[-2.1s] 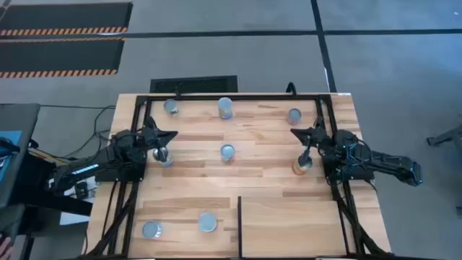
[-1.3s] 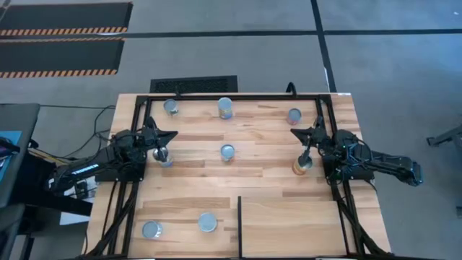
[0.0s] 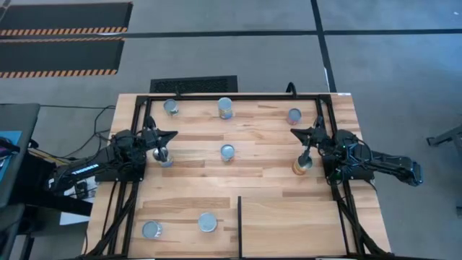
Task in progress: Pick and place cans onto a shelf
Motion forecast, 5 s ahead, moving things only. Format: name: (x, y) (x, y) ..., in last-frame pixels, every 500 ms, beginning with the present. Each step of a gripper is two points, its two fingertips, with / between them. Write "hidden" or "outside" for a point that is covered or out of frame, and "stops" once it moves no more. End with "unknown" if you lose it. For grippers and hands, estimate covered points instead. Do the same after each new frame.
robot's right gripper: (291, 131)/(291, 129) (293, 127)/(293, 126) (288, 129)/(288, 129) (290, 163)/(291, 161) (303, 167)/(309, 160) (298, 165)/(304, 159) (298, 164)/(303, 159) (297, 166)/(305, 158) (299, 167)/(300, 166) (301, 190)/(301, 190) (324, 233)/(324, 232)

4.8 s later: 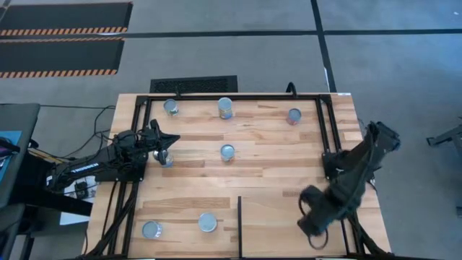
short green-labelled can: (171, 108) (171, 108) (171, 108) (171, 108) (171, 108) (171, 108) (171, 108) (171, 108) hidden hidden (185, 110)
robot's left gripper: (180, 137)/(180, 137) (180, 137)/(180, 137) (180, 137)/(180, 137) (180, 137)/(180, 137) (180, 138)/(180, 138) (181, 142)/(181, 142) (176, 128)/(176, 128) (173, 114)/(173, 114) (173, 103)/(177, 107) (174, 105)/(177, 108) (187, 112)/(187, 112)
robot's right gripper: (319, 220)/(319, 220) (328, 243)/(328, 243) (330, 244)/(330, 244) (327, 245)/(332, 242) (301, 224)/(302, 223) (251, 187)/(251, 187) (249, 158)/(249, 158) (249, 148)/(249, 148) (250, 150)/(250, 149) (250, 149)/(250, 149) (257, 151)/(257, 151)

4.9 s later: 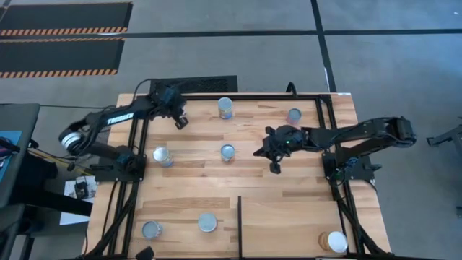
short green-labelled can: (178, 109) (215, 115) (241, 130) (246, 141) (248, 149) (250, 153) (249, 154) (248, 154) hidden hidden hidden
robot's left gripper: (183, 110)/(183, 110) (213, 116)/(213, 116) (243, 132)/(243, 132) (249, 142)/(249, 142) (251, 149)/(251, 150) (249, 145)/(248, 149) (233, 143)/(232, 144) (209, 139)/(209, 139) (205, 137)/(205, 137) stops
robot's right gripper: (254, 154)/(254, 153) (267, 145)/(267, 145) (267, 147)/(267, 146) (268, 148)/(268, 148) (268, 149)/(268, 149) (268, 151)/(268, 148) (265, 153)/(265, 152) (254, 160)/(254, 154) (251, 160)/(251, 156) (263, 172)/(263, 171) (289, 224)/(289, 223)

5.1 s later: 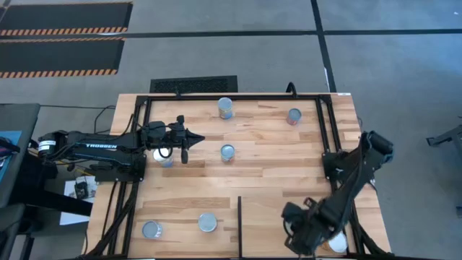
robot's left gripper: (205, 137)/(205, 137) (205, 138)/(205, 138) (205, 139)/(205, 139) (205, 143)/(205, 143) (205, 143)/(205, 143) (205, 143)/(205, 143) (205, 143)/(205, 143) (205, 151)/(205, 151) (198, 165)/(198, 165) (176, 161)/(176, 162) (164, 154)/(167, 159)
robot's right gripper: (292, 229)/(292, 228) (303, 246)/(303, 245) (301, 244)/(303, 242) (302, 248)/(305, 243) (306, 252)/(308, 248) (308, 245)/(308, 244) (311, 247)/(311, 247) (309, 238)/(309, 238) (274, 208)/(274, 208) (256, 187)/(256, 187) (253, 186)/(253, 186)

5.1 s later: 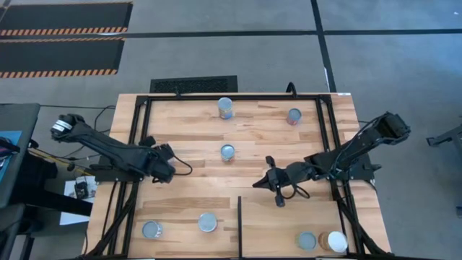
tall pale-labelled can: hidden hidden (234, 166) (246, 167) hidden hidden (249, 167) stops
robot's left gripper: (163, 154)/(166, 159) (174, 164)/(174, 164) (215, 168)/(215, 168) (244, 167)/(244, 167) (249, 171)/(249, 171) (249, 169)/(248, 172) (238, 162)/(238, 163) (209, 157)/(209, 157) (198, 156)/(198, 156) (192, 151)/(192, 151) (191, 150)/(191, 150)
robot's right gripper: (253, 186)/(253, 186) (254, 188)/(254, 188) (263, 185)/(263, 184) (276, 177)/(276, 177) (277, 177)/(277, 177) (274, 176)/(273, 174) (266, 177)/(266, 175) (255, 171)/(255, 164) (254, 172)/(253, 165) (257, 165)/(257, 159) (248, 162)/(248, 162)

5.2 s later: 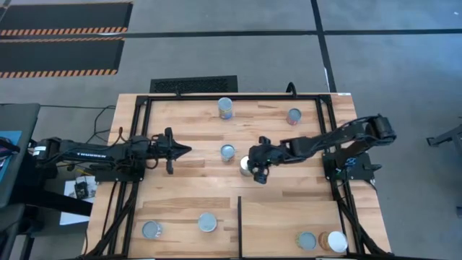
tall pale-labelled can: (248, 166) (253, 166) (259, 165) (259, 164) (260, 164) (267, 174) (278, 204) (288, 236) hidden hidden hidden
robot's right gripper: (248, 163)/(248, 162) (259, 162)/(259, 162) (261, 167)/(262, 161) (263, 174)/(263, 166) (262, 169)/(262, 166) (267, 175)/(267, 175) (282, 209)/(282, 209) (290, 236)/(291, 236) (287, 239)/(287, 238) (283, 239)/(283, 238) (283, 241)/(283, 240)

